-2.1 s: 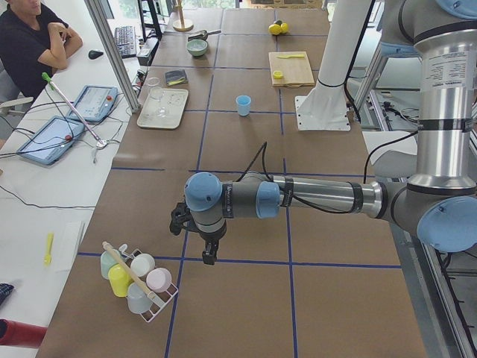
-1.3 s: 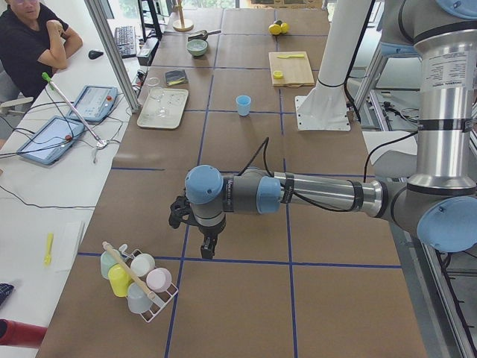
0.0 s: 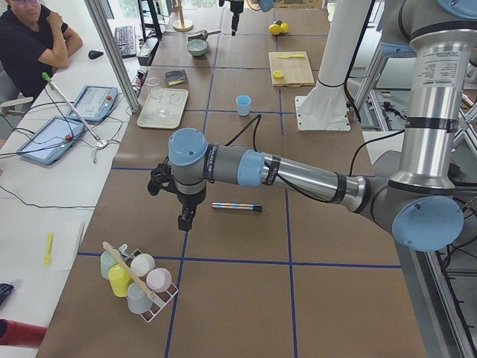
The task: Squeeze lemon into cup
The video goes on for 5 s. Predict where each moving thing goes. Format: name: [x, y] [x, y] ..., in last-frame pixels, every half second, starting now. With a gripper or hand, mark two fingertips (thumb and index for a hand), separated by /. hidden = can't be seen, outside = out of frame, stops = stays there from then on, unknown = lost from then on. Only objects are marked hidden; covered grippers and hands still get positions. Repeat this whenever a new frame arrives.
robot's left gripper: [188, 227]/[198, 202] [183, 218]/[192, 193] [182, 214]/[191, 190] [181, 213]/[191, 189] [180, 212]/[190, 188] stops
robot's right gripper: [233, 39]/[235, 34] [255, 61]/[256, 55] [272, 75]/[272, 68] [276, 79]/[275, 71] [277, 80]/[276, 72] [279, 80]/[278, 72] [280, 81]/[278, 72] [280, 82]/[278, 74] [280, 82]/[278, 75] stops

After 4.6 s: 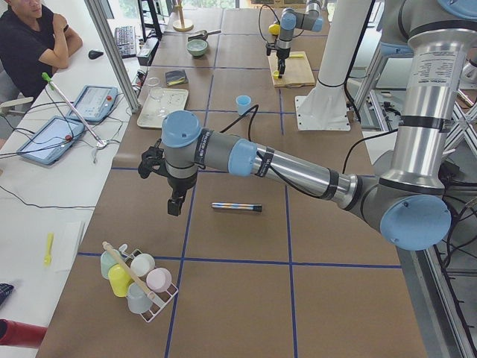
yellow lemon slice: [277, 73] [276, 72] [276, 71] [275, 67] [273, 64] [258, 74] [243, 84] hidden hidden hidden hidden
seated person's hand: [60, 17]/[65, 22] [60, 17]/[65, 22] [60, 17]/[65, 22] [58, 15]/[61, 17] [52, 11]/[52, 7] [53, 12]/[53, 7] [55, 12]/[54, 8] [57, 15]/[59, 13] [61, 19]/[66, 20] stops
robot's right gripper: [279, 80]/[278, 75] [278, 78]/[277, 73] [278, 77]/[278, 73] [281, 71]/[281, 67] [275, 66]/[275, 64] [256, 73]/[257, 69] [242, 90]/[244, 85] [243, 97]/[245, 92] [245, 100]/[247, 94] [245, 100]/[247, 91] [238, 92]/[242, 82]

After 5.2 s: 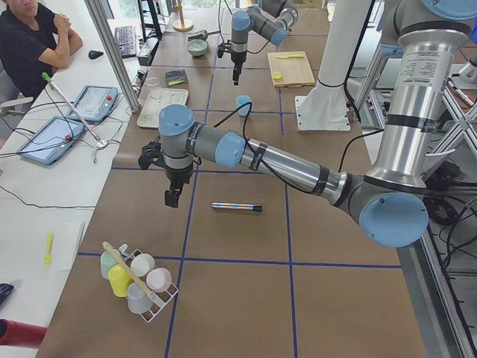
steel muddler with black tip: [237, 207] [237, 207] [237, 207] [237, 207] [237, 207] [237, 207] [237, 206] [235, 199] [234, 192] [226, 166] [214, 130]
seated person's hand: [62, 18]/[68, 21] [61, 18]/[67, 21] [60, 18]/[65, 21] [57, 17]/[60, 17] [52, 13]/[51, 8] [53, 14]/[52, 9] [55, 14]/[52, 9] [56, 16]/[54, 11] [58, 18]/[55, 13] [57, 18]/[53, 13] [55, 17]/[50, 13]
robot's left gripper: [176, 205]/[187, 183] [199, 187]/[205, 166] [215, 195]/[219, 176] [217, 207]/[220, 188] [220, 212]/[223, 193] [226, 212]/[229, 194] [226, 218]/[229, 201] [227, 213]/[228, 203] [226, 202]/[226, 197] [214, 171]/[215, 166] [200, 127]/[203, 123]
robot's right gripper: [235, 85]/[238, 75] [228, 65]/[228, 56] [226, 50]/[226, 44] [228, 39]/[227, 33] [228, 36]/[227, 30] [227, 33]/[226, 28] [226, 33]/[226, 27] [226, 33]/[226, 27] [226, 32]/[226, 27] [227, 32]/[226, 26] [230, 31]/[230, 25]

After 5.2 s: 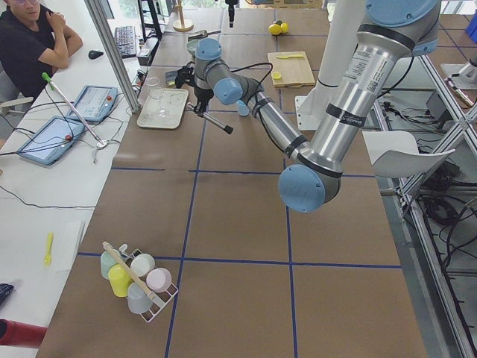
steel muddler with black tip: [210, 119] [214, 94] [224, 82] [232, 80] [233, 79] [234, 83] [234, 86] [235, 89] [235, 86] [235, 83] [236, 80]
robot's left gripper: [201, 116]/[203, 111] [208, 91]/[211, 86] [216, 80]/[219, 76] [227, 79]/[230, 74] [227, 77]/[230, 72] [227, 77]/[229, 73] [226, 82]/[229, 78] [229, 87]/[231, 82] [232, 91]/[235, 87] [233, 92]/[235, 88] [230, 78]/[233, 74]
robot's right gripper: [231, 30]/[231, 24] [233, 24]/[231, 18] [233, 19]/[231, 13] [235, 16]/[234, 11] stops

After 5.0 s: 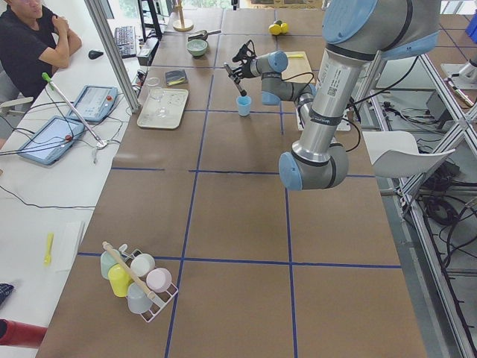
steel muddler with black tip: [236, 80] [223, 80] [218, 92] [229, 126] [240, 158] [239, 171] [239, 185] [238, 198] stops
robot's left gripper: [230, 78]/[233, 74] [217, 66]/[220, 61] [209, 88]/[212, 83] [220, 126]/[222, 120] [231, 162]/[231, 158] [233, 190]/[234, 185] [231, 199]/[232, 194] [229, 198]/[230, 192] [222, 197]/[224, 182] [192, 191]/[198, 173] [183, 227]/[195, 205]

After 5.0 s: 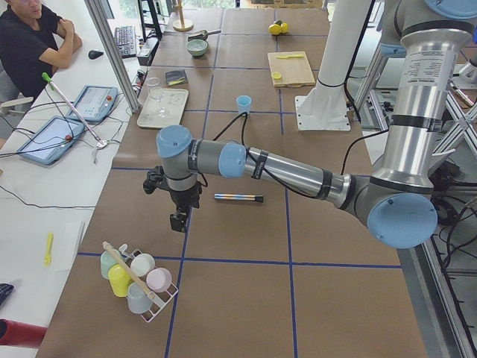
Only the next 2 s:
robot's left gripper: [183, 229]/[195, 207] [195, 261]/[206, 236] [197, 261]/[206, 235] stops

